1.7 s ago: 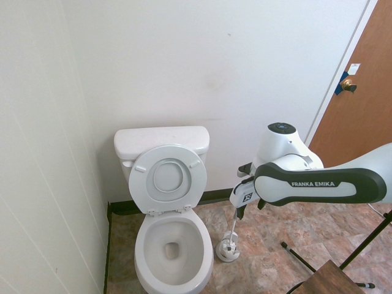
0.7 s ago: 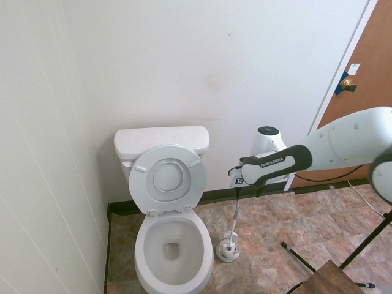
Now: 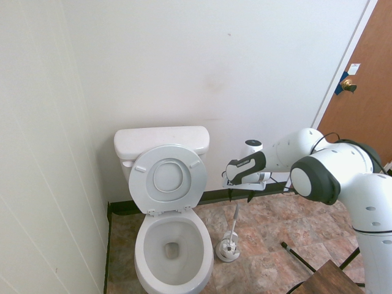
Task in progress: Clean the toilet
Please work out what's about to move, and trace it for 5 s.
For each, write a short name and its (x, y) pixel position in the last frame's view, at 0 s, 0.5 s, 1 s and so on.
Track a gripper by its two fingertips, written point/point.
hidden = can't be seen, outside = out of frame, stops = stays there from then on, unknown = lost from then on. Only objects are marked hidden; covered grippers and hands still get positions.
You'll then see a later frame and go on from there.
white toilet brush: (232, 232) (232, 232) (232, 232) (232, 232) (232, 232) (233, 232) (235, 232) (238, 229) (244, 220) (241, 206) (225, 208)
robot gripper: (230, 202)/(248, 203) (229, 209)/(246, 210) (227, 213)/(244, 214) (228, 214)/(241, 215) (230, 215)/(239, 215) (233, 215)/(239, 215) (236, 216)/(241, 216) (240, 213)/(245, 213) (248, 204)/(253, 204) (247, 189)/(253, 188) (230, 192)/(236, 190)

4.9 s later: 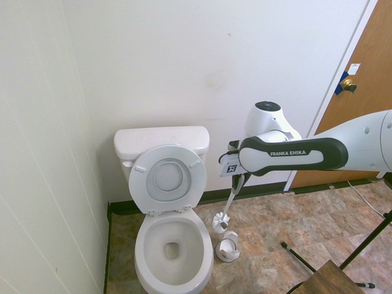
white toilet brush: (228, 207) (208, 216) (189, 224) (175, 225) (170, 227) (163, 234) (165, 243) (173, 252) (181, 246) (190, 232) (180, 228)
robot gripper: (233, 190)/(239, 189) (211, 201)/(216, 199) (189, 211)/(194, 209) (172, 215)/(177, 213) (166, 217)/(171, 215) (158, 225)/(163, 223) (162, 236)/(167, 234) (171, 248)/(176, 246) (183, 244)/(188, 242) (195, 233)/(200, 230) (183, 225)/(188, 223)

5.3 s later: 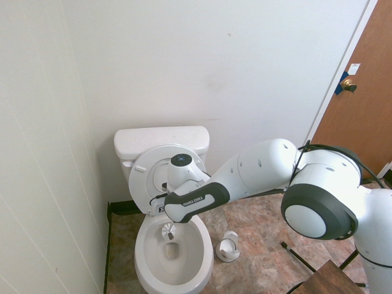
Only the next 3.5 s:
white toilet brush: (172, 224) (185, 223) (213, 199) (224, 206) (235, 214) (246, 221) (240, 229) (236, 234)
robot gripper: (173, 220)/(178, 217) (189, 218)/(195, 215) (222, 194)/(228, 190) (232, 199)/(238, 196) (242, 204)/(248, 202) (251, 210)/(256, 209) (243, 215)/(249, 215) (239, 222)/(244, 222)

